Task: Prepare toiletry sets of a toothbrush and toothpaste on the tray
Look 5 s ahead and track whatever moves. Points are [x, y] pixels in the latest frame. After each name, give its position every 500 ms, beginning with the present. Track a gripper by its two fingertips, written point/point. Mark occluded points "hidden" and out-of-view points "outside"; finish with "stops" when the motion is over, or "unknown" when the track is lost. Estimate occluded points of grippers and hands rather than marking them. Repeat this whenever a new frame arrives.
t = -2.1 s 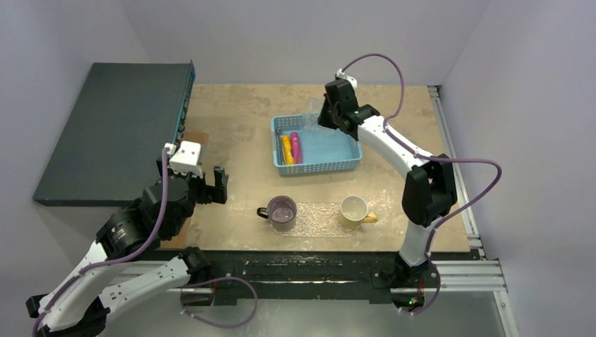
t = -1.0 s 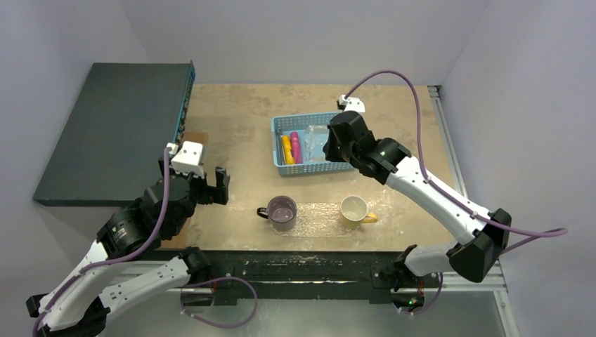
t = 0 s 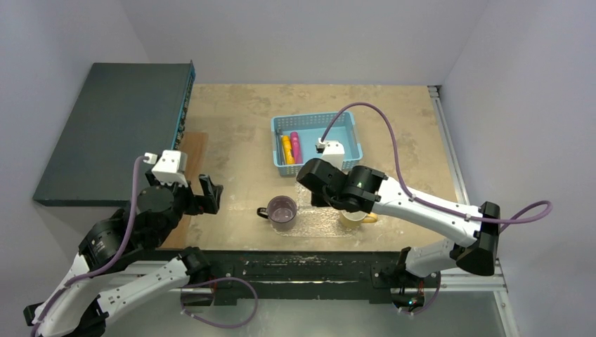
clear plastic holder: [312, 193] [314, 199] [316, 205] [318, 211] [318, 213] stops
robot's right gripper: [317, 194]/[317, 194] [318, 201]/[318, 201] [320, 208]/[320, 208] [318, 213]/[319, 213] [318, 217]/[319, 217] [320, 219]/[320, 219] [319, 219]/[320, 219] [319, 216]/[325, 217] [316, 205]/[323, 205] [312, 170]/[320, 170] [301, 144]/[312, 143]

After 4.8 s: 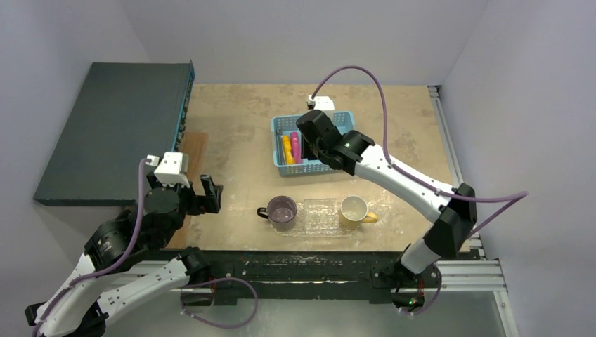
pink toothpaste tube: [296, 148] [296, 148] [296, 148] [296, 148] [296, 148] [298, 148] [305, 142] [307, 138] [305, 155] [301, 172] [293, 193]
robot's left gripper: [187, 182]/[220, 184] [187, 181]/[221, 183] [187, 181]/[221, 182] [190, 181]/[222, 181] [191, 181]/[223, 182] [192, 181]/[224, 182] [193, 181]/[225, 183] [195, 182]/[227, 184] [203, 184]/[233, 189] [244, 191]/[267, 201] [251, 195]/[269, 209]
robot's right gripper: [305, 147]/[313, 147] [293, 142]/[304, 141] [294, 143]/[305, 143] [293, 149]/[304, 148] [296, 149]/[302, 148] [297, 149]/[302, 148] [304, 141]/[308, 141] [310, 131]/[314, 131] [300, 151]/[303, 149] [305, 173]/[307, 171] [298, 196]/[299, 193]

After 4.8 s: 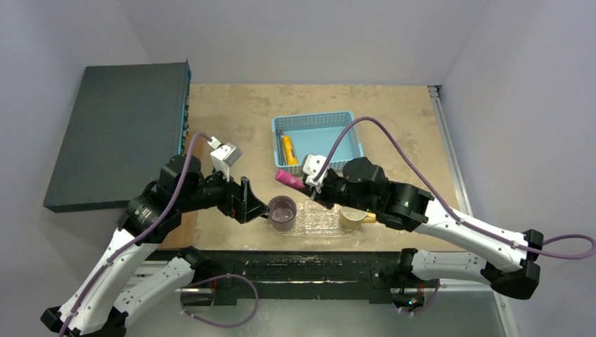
pink toothpaste tube: [297, 184] [284, 211] [282, 209] [279, 207] [276, 205] [267, 210] [261, 213] [255, 217] [254, 218] [255, 218] [260, 215]
robot's left gripper: [250, 194]/[269, 208] [251, 202]/[265, 219] [255, 214]/[264, 231] [257, 222]/[263, 232] [259, 226]/[261, 231] [253, 226]/[255, 232] [246, 228]/[249, 235] [242, 232]/[244, 240] [243, 232]/[245, 241] [245, 230]/[246, 239] [247, 225]/[250, 237]
robot's right gripper: [301, 187]/[302, 184] [292, 212]/[292, 209] [278, 220]/[278, 217] [272, 213]/[271, 211] [273, 210]/[271, 205] [280, 213]/[283, 188] [279, 190]/[288, 165] [281, 209]/[281, 186] [277, 215]/[273, 200] [274, 214]/[273, 210] [277, 211]/[277, 211]

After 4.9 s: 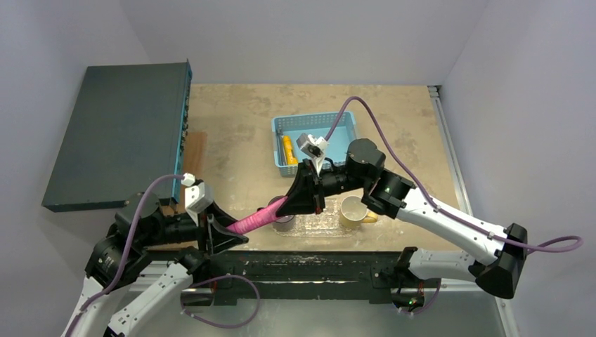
pink toothpaste tube: [257, 217] [279, 205] [304, 194] [318, 195] [321, 198] [318, 199] [318, 200] [318, 202] [318, 202] [315, 205] [314, 206]
robot's left gripper: [247, 228]/[248, 237] [246, 209]/[254, 229] [235, 189]/[254, 211] [234, 186]/[255, 206] stops
robot's right gripper: [276, 212]/[276, 212] [285, 203]/[285, 203] [315, 191]/[315, 191] [326, 192]/[326, 191] [325, 197]/[325, 197] [321, 197]/[321, 197] [320, 198]/[320, 198] [322, 199]/[322, 199] [320, 199]/[321, 199] [317, 202]/[317, 202] [316, 203]/[316, 203]

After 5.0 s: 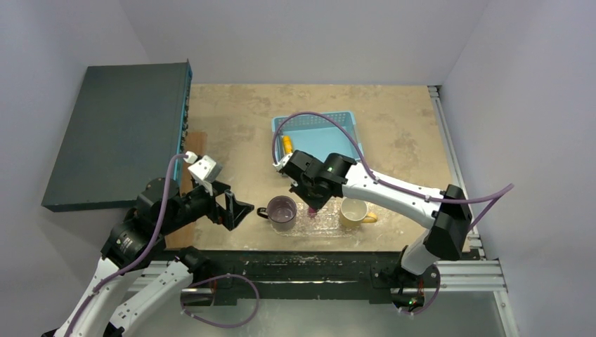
yellow toothpaste tube: [290, 151] [290, 151] [290, 151] [290, 151] [290, 151] [290, 151] [290, 151] [290, 150] [290, 150] [295, 143] [303, 134]
robot's right gripper: [316, 203]/[316, 203] [315, 205]/[316, 203] [310, 202]/[317, 194] [299, 168]/[312, 158] [293, 147]/[307, 141] [289, 146]/[303, 141] [286, 148]/[299, 144] [286, 149]/[297, 147] [289, 150]/[291, 150] [296, 147]/[296, 147] [303, 125]/[303, 125]

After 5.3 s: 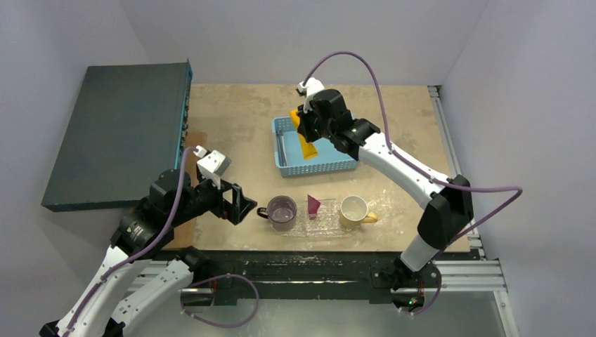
yellow toothpaste tube: [304, 135] [299, 161] [293, 187] hidden hidden hidden hidden [275, 214] [270, 208] [269, 203] [273, 204]
robot's left gripper: [233, 185]/[256, 202] [237, 188]/[259, 205] [249, 196]/[268, 212] [255, 209]/[269, 224] [259, 220]/[271, 233] [262, 226]/[270, 234] [267, 229]/[270, 232] [263, 226]/[266, 230] [256, 220]/[260, 225] [255, 217]/[258, 223] [260, 219]/[261, 226]
robot's right gripper: [300, 128]/[300, 128] [300, 151]/[300, 150] [297, 183]/[297, 182] [290, 212]/[290, 212] [279, 220]/[279, 220] [271, 220]/[271, 220] [271, 223]/[270, 216] [281, 223]/[281, 200] [293, 181]/[302, 161] [294, 191]/[298, 172] [294, 205]/[292, 185]

